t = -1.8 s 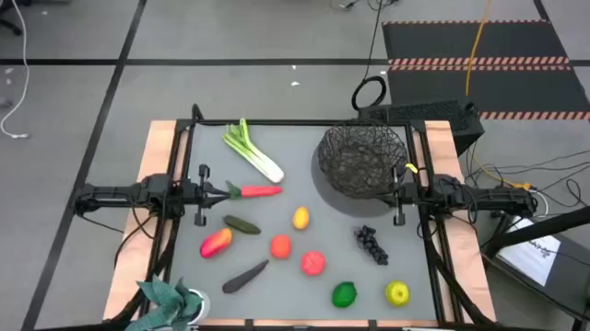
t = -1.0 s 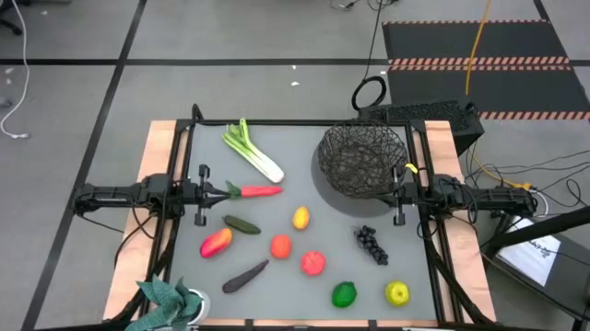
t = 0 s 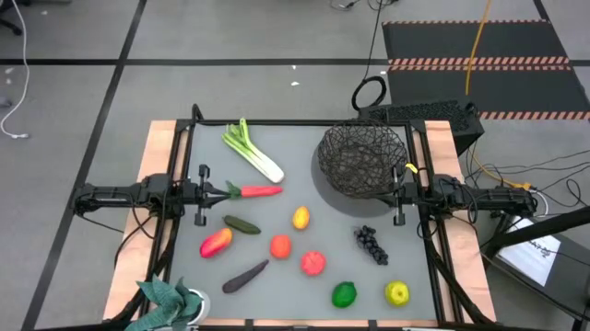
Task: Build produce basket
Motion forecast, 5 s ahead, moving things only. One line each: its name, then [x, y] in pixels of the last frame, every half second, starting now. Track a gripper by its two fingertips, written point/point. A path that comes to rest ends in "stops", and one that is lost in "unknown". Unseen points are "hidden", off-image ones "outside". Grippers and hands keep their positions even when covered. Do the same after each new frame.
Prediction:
robot's left gripper: [231, 195]/[231, 197] [231, 195]/[231, 197] [231, 195]/[231, 197] [231, 195]/[231, 197] [231, 195]/[231, 197] [230, 194]/[230, 196] [222, 183]/[222, 185] [215, 165]/[214, 167] [223, 162]/[223, 164] [246, 171]/[246, 174] [247, 167]/[247, 169]
robot's right gripper: [367, 197]/[367, 197] [367, 197]/[367, 197] [367, 197]/[367, 197] [367, 197]/[367, 197] [367, 197]/[367, 197] [367, 197]/[367, 197] [367, 197]/[367, 197] [367, 197]/[367, 197] [367, 197]/[367, 197] [368, 190]/[368, 190] [374, 181]/[374, 181]

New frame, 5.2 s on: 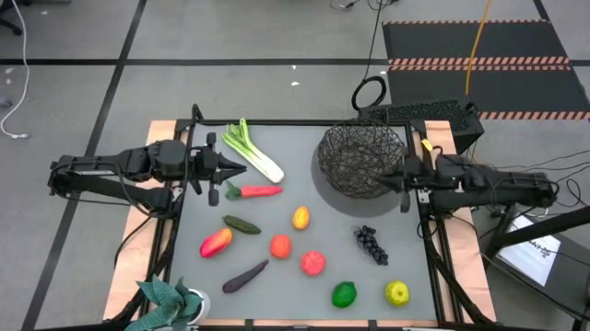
robot's left gripper: [247, 167]/[247, 169] [251, 162]/[252, 164] [242, 145]/[243, 146] [242, 148]/[250, 149] [234, 149]/[246, 149] [237, 149]/[246, 149] [233, 150]/[238, 150] [233, 148]/[237, 146] [237, 153]/[249, 146] [232, 157]/[245, 149] [243, 140]/[245, 139]
robot's right gripper: [371, 177]/[371, 177] [356, 177]/[356, 177] [348, 186]/[348, 186] [349, 187]/[349, 187] [350, 193]/[350, 193] stops

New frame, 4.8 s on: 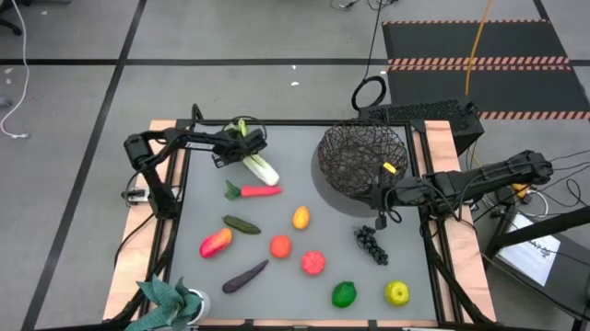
green and white celery: [251, 154] [268, 142] [286, 140] [304, 156] [313, 162] [316, 163] [332, 149] [358, 124] [364, 117] [366, 115] [367, 112]
robot's left gripper: [235, 151]/[242, 149] [257, 117]/[260, 117] [285, 130]/[287, 132] [301, 144]/[303, 147] [310, 154]/[312, 157] [309, 157]/[315, 170] [285, 154]/[292, 175] [278, 155]/[284, 175] stops
robot's right gripper: [350, 197]/[350, 197] [349, 192]/[349, 192] [341, 183]/[343, 178] [318, 181]/[325, 161] [304, 174]/[312, 156] [306, 169]/[309, 163] [316, 159]/[317, 157] [352, 122]/[354, 120] [354, 118]/[356, 117] [357, 112]/[359, 111] [357, 112]/[366, 108]

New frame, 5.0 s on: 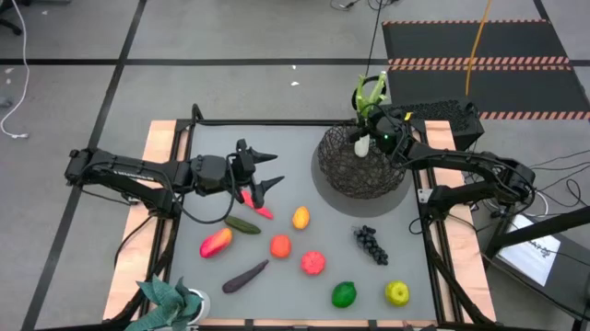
green and white celery: [367, 112] [355, 114] [348, 116] stops
red carrot with green leaves: [250, 200] [250, 200] [250, 200] [250, 200] [250, 200] [250, 200] [251, 199] [256, 196] [263, 196] stops
robot's left gripper: [278, 157]/[284, 177] [278, 161]/[284, 181] [278, 162]/[284, 182] [281, 178]/[285, 198] [278, 206]/[281, 226] [268, 225]/[270, 245] [251, 198]/[253, 215] [250, 189]/[246, 205] [247, 187]/[243, 196] [253, 184]/[256, 189] [257, 184]/[272, 191]
robot's right gripper: [357, 112]/[366, 108] [356, 113]/[369, 108] [358, 142]/[368, 133] [350, 180]/[355, 167] [348, 192]/[350, 178] [348, 210]/[348, 194] [348, 208]/[348, 191] [348, 208]/[348, 192] [346, 209]/[346, 193] [345, 205]/[346, 189] [344, 198]/[347, 181]

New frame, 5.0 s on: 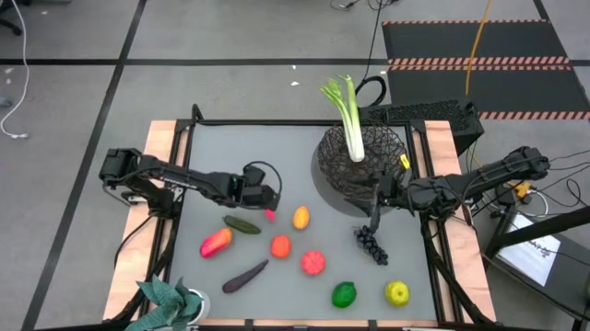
red carrot with green leaves: [261, 196] [261, 196] [262, 197] [264, 199] [269, 189] [286, 181] [298, 196] [306, 201] [307, 201] [308, 200] [317, 182]
robot's left gripper: [257, 184]/[272, 191] [254, 180]/[269, 183] [251, 185]/[266, 188] [253, 186]/[267, 189] [265, 179]/[273, 181] [294, 163]/[298, 172] [307, 189]/[308, 203] [315, 193]/[316, 208] [317, 191]/[318, 206] [316, 191]/[317, 212] [287, 172]/[295, 198]
robot's right gripper: [344, 198]/[347, 181] [346, 186]/[352, 170] [346, 187]/[352, 171] [346, 187]/[352, 172] [346, 187]/[352, 172] [336, 199]/[339, 183] [315, 213]/[315, 196] [312, 216]/[310, 198] [309, 208]/[309, 198] [309, 205]/[309, 197] [316, 194]/[317, 185]

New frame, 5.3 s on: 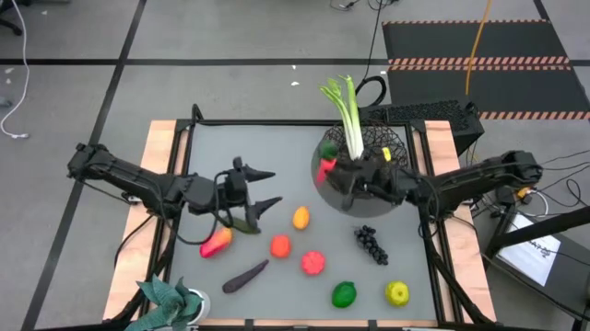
red carrot with green leaves: [325, 165] [342, 121] [337, 125] [338, 129] stops
robot's left gripper: [276, 175]/[283, 198] [274, 182]/[279, 202] [271, 184]/[276, 203] [271, 183]/[276, 203] [271, 184]/[276, 203] [271, 185]/[275, 204] [278, 199]/[281, 218] [280, 221]/[281, 240] [278, 243]/[277, 264] [269, 246]/[269, 275] [268, 228]/[274, 255]
robot's right gripper: [326, 167]/[329, 159] [339, 125]/[345, 120] [334, 130]/[339, 126] [337, 134]/[342, 130] [335, 136]/[344, 128] [330, 150]/[337, 139] [327, 178]/[331, 166] [332, 196]/[336, 183] [331, 204]/[335, 191] [331, 204]/[335, 189] [329, 190]/[335, 176]

